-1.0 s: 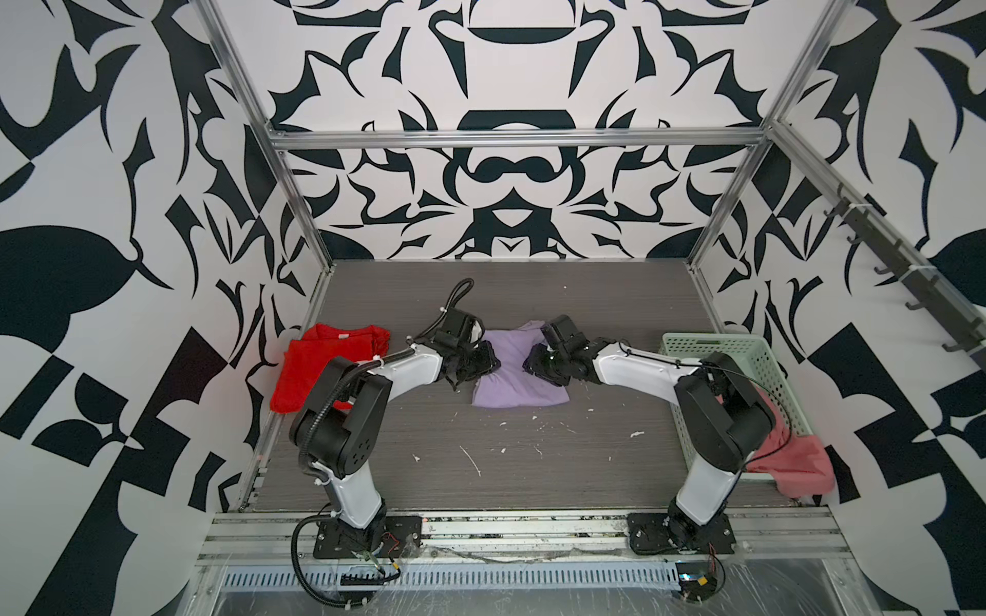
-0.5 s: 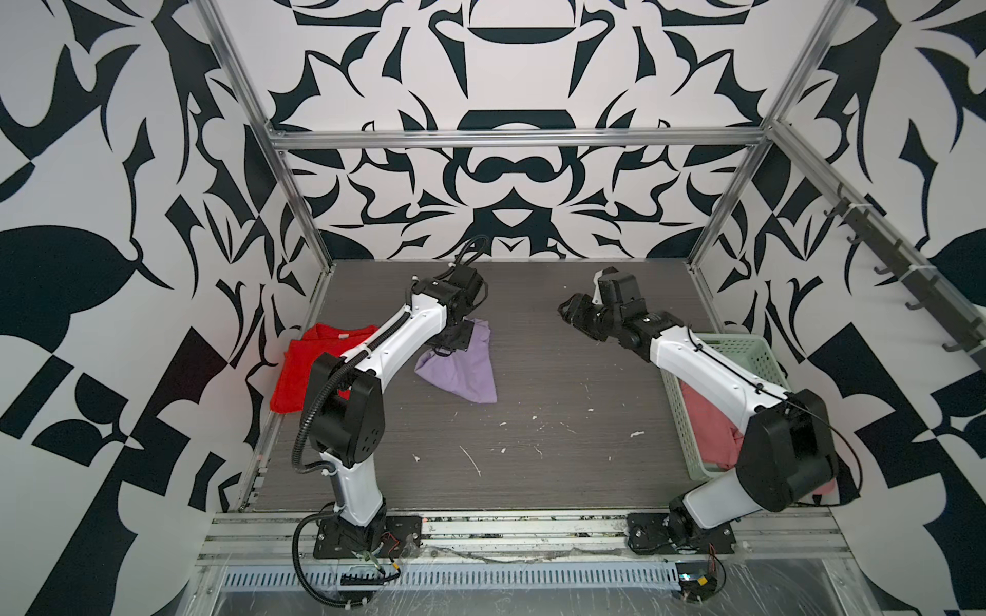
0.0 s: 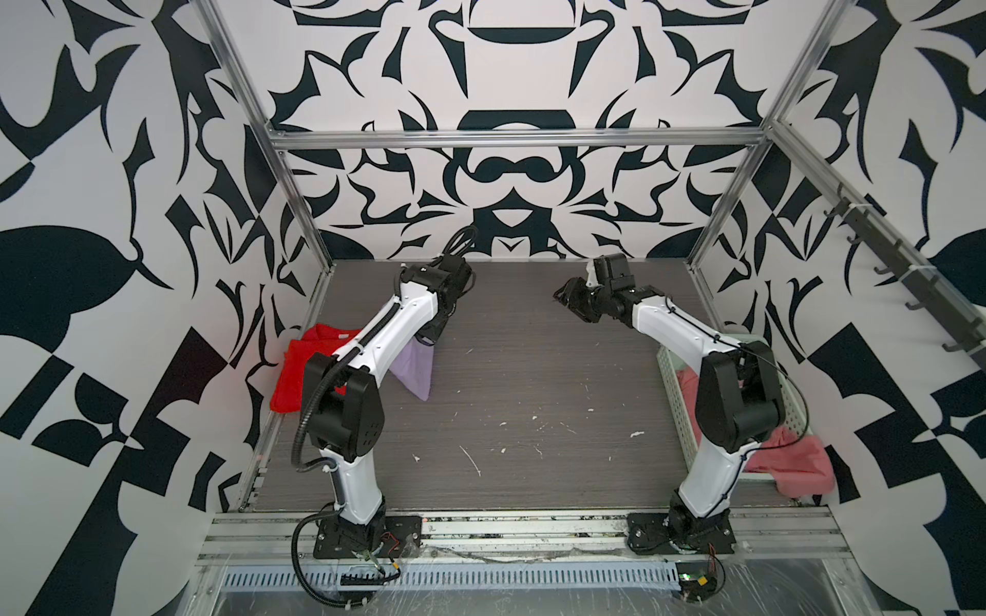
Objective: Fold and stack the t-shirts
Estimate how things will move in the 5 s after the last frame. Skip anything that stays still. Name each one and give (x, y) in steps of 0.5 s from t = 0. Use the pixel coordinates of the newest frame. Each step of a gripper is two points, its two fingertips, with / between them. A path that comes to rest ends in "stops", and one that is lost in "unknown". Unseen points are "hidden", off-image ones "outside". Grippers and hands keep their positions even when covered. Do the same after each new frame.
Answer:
purple t-shirt: (410, 356) (382, 362) (365, 370) (358, 371) (351, 370) (344, 370) (337, 370) (331, 370) stops
robot's left gripper: (407, 325)/(411, 327) (377, 321)/(380, 323) (361, 334)/(364, 336) (348, 333)/(352, 335) (329, 345)/(332, 347) (307, 356)/(311, 357) (275, 346)/(313, 350) (303, 330)/(340, 316) (295, 340)/(323, 315) (297, 348)/(324, 322) (310, 304)/(335, 279)
robot's right gripper: (555, 294)/(568, 305) (546, 269)/(564, 284) (550, 266)/(569, 281) (548, 270)/(567, 286) (551, 264)/(569, 281) (552, 263)/(570, 281) (538, 271)/(557, 289) (535, 272)/(554, 290) (533, 273)/(552, 290) (536, 277)/(557, 294) (554, 271)/(582, 285)

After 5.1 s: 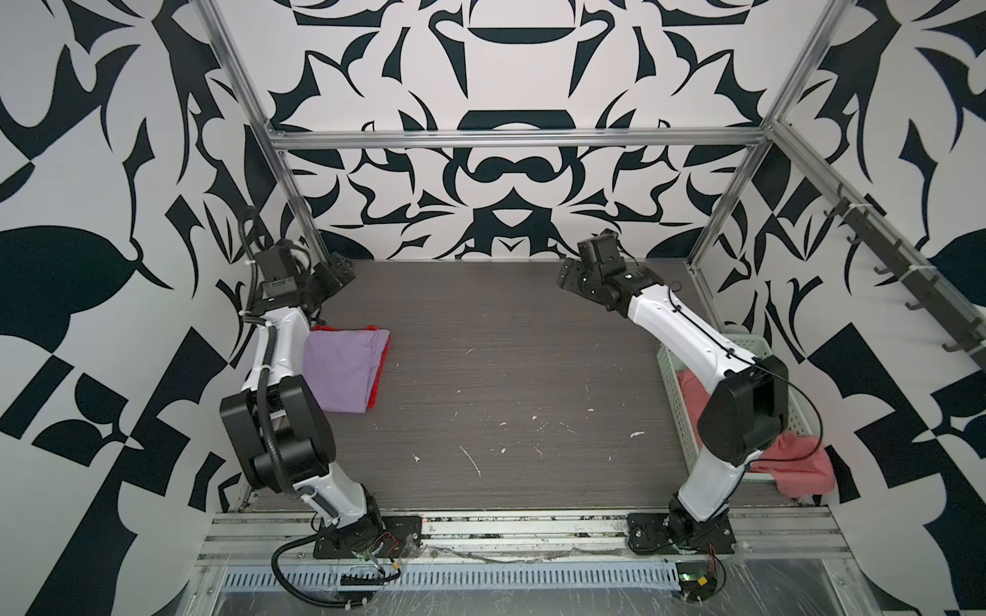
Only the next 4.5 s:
robot's left gripper: (326, 286)/(352, 263) (351, 315)/(384, 296) (333, 360)/(369, 341) (341, 359)/(377, 345) (343, 354)/(379, 341) (343, 354)/(380, 340) (345, 353)/(382, 341) (358, 349)/(394, 342) stops
robot's right gripper: (563, 273)/(594, 285) (640, 311)/(681, 317) (655, 331)/(697, 340) (659, 348)/(701, 361) (637, 360)/(675, 365) (631, 342)/(669, 345) stops

